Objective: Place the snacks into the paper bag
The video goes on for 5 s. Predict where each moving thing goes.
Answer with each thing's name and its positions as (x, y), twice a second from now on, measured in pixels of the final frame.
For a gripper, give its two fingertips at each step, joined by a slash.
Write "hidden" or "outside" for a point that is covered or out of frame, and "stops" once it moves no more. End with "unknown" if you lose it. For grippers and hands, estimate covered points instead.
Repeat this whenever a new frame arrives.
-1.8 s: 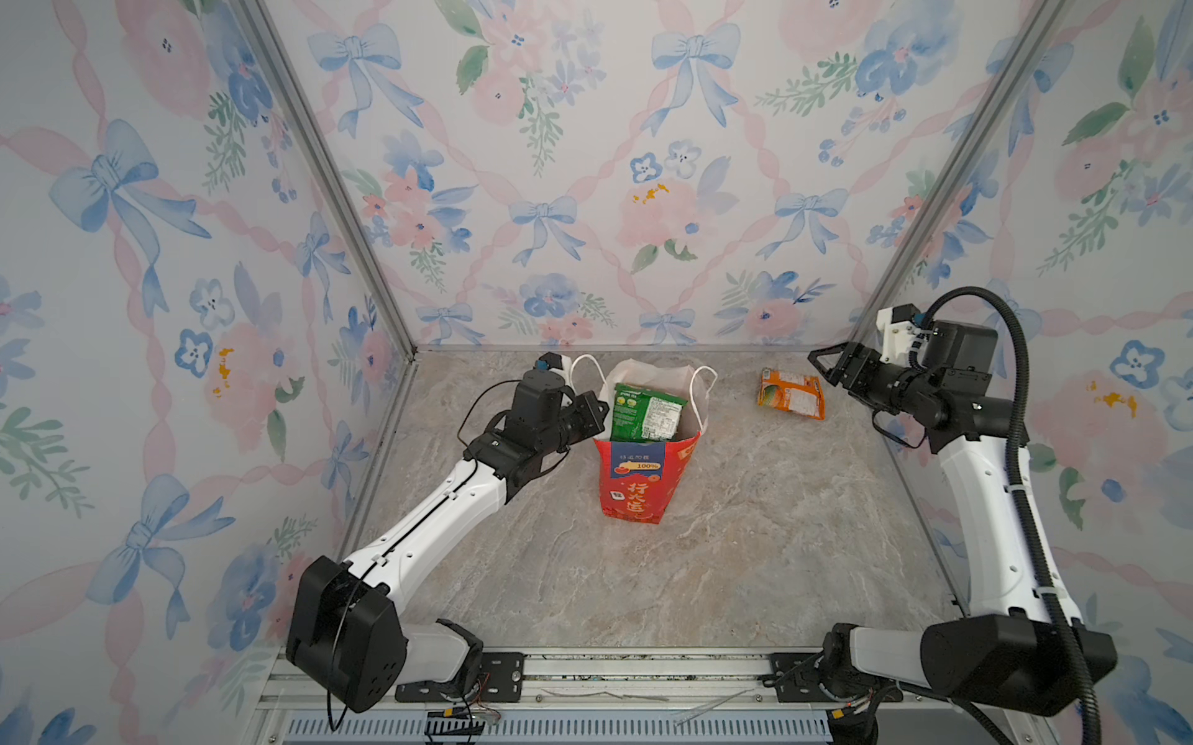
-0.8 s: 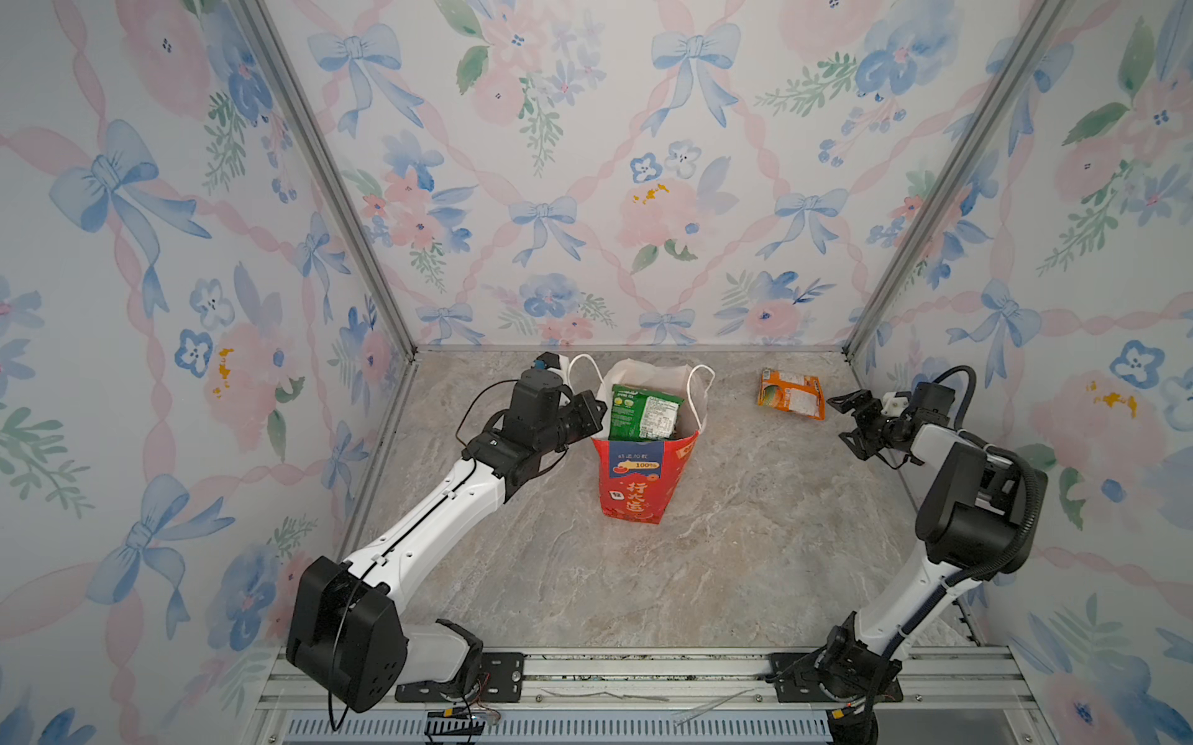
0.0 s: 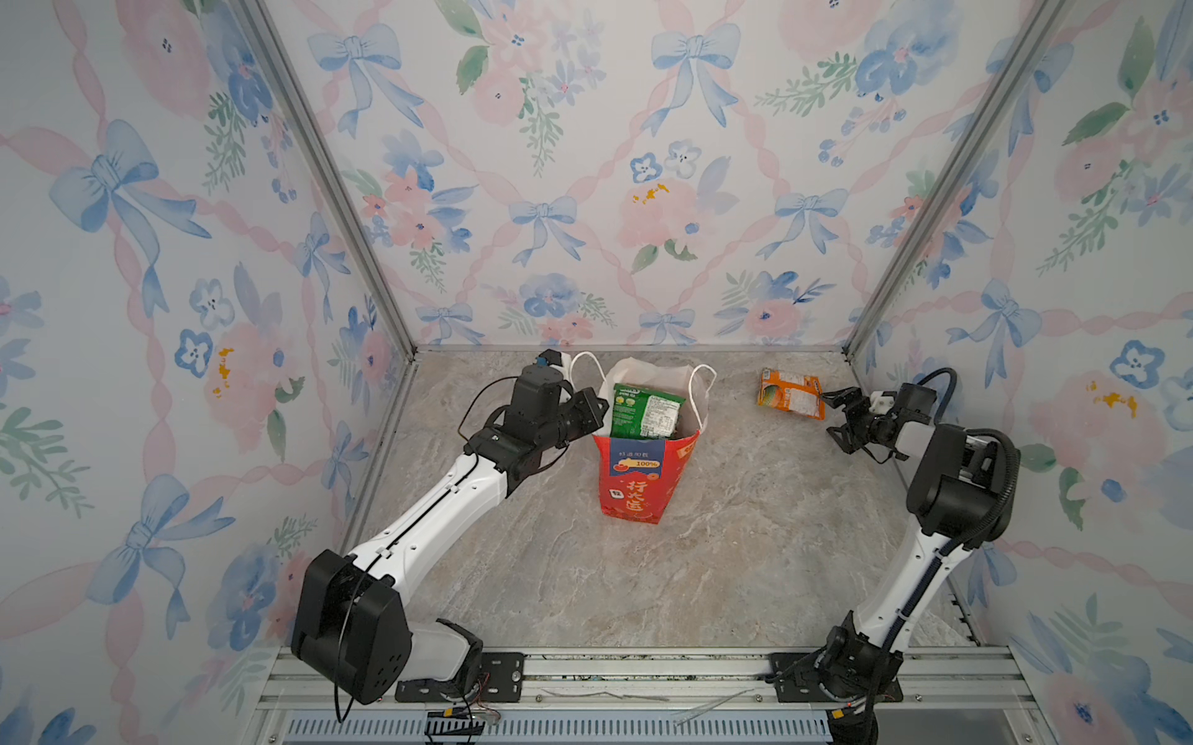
orange snack packet: (792, 393) (792, 393) (792, 393) (790, 391) (790, 389) (789, 387) (798, 374) (795, 318) (765, 278) (696, 341) (662, 380)
robot's right gripper: (820, 396)/(828, 428) (805, 389)/(814, 420) (804, 388)/(811, 415) (804, 395)/(808, 413) (804, 404)/(805, 408) (805, 398)/(805, 398) (812, 374)/(812, 374) (816, 294)/(816, 295) (781, 273)/(782, 273) (700, 344)/(701, 343) (667, 379)/(667, 378)

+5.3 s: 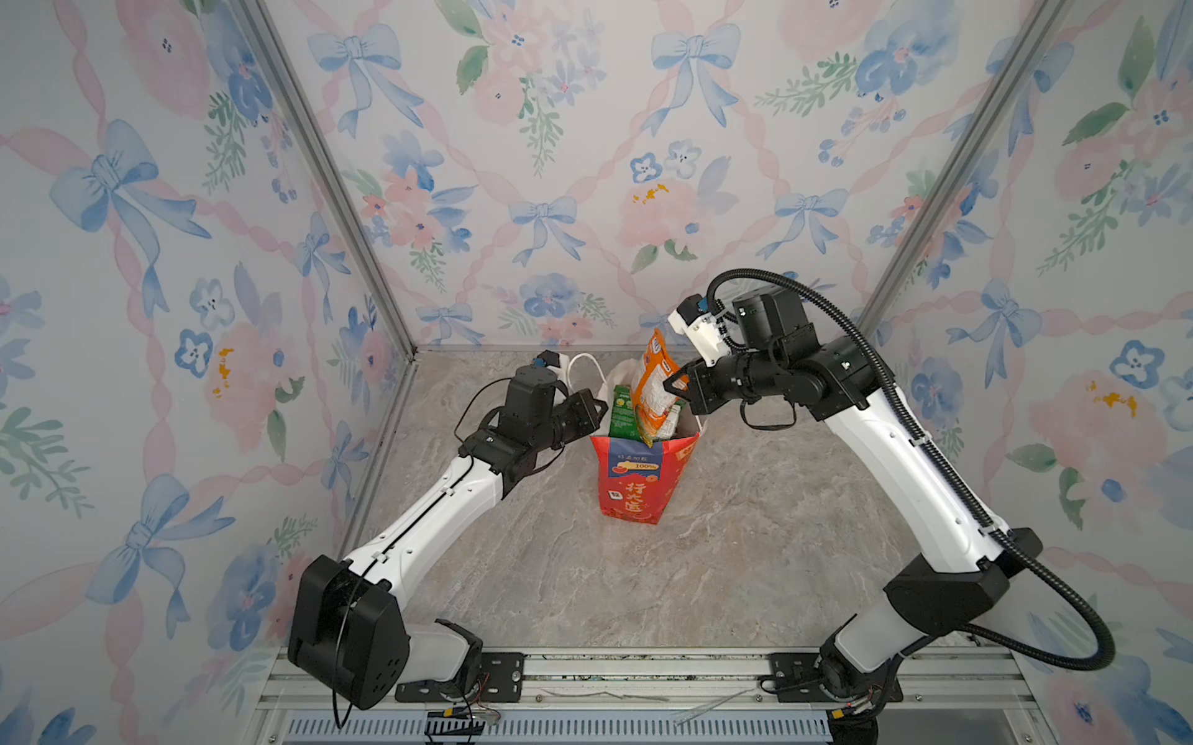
orange snack packet: (656, 387) (654, 376) (651, 387) (648, 398) (644, 407) stops
robot's right gripper: (665, 386)/(667, 385) (663, 375)/(665, 375) (665, 383)/(666, 383) (666, 407)/(668, 406) (661, 410)/(663, 409) (665, 383)/(679, 374) (650, 387)/(663, 378) (629, 417)/(640, 413) (635, 410)/(647, 406) (646, 417)/(658, 414) (646, 416)/(659, 413)

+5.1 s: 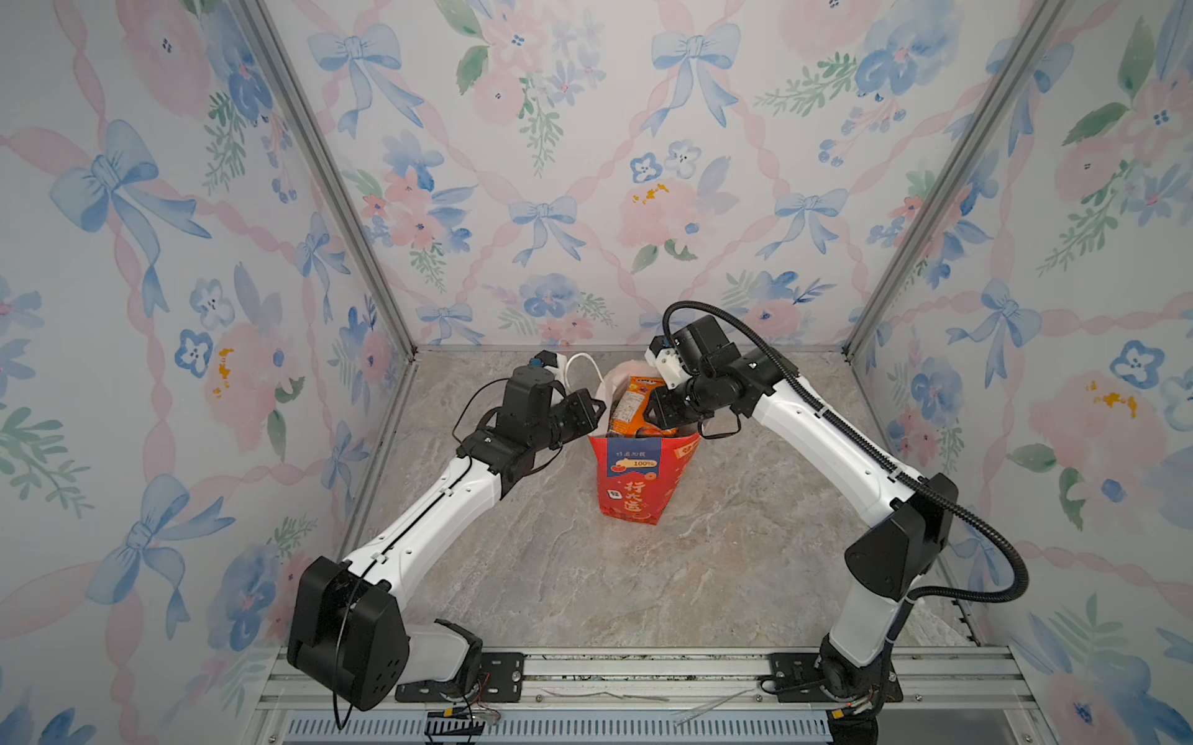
robot's left gripper: (604, 405)/(605, 405) (604, 406)/(606, 405) (601, 391)/(614, 385) (570, 379)/(596, 370) (519, 374)/(563, 361) (468, 393)/(519, 382) (438, 420)/(488, 407) (429, 440)/(476, 425) (433, 449)/(480, 437) (440, 461)/(486, 451) (455, 460)/(501, 455)
robot's right gripper: (646, 416)/(659, 413) (641, 385)/(655, 381) (664, 370)/(679, 366) (735, 354)/(755, 352) (785, 360)/(814, 363) (802, 375)/(842, 380) (796, 403)/(837, 408) (777, 433)/(819, 436) (760, 459)/(803, 458) (769, 449)/(814, 451) (769, 449)/(814, 451)

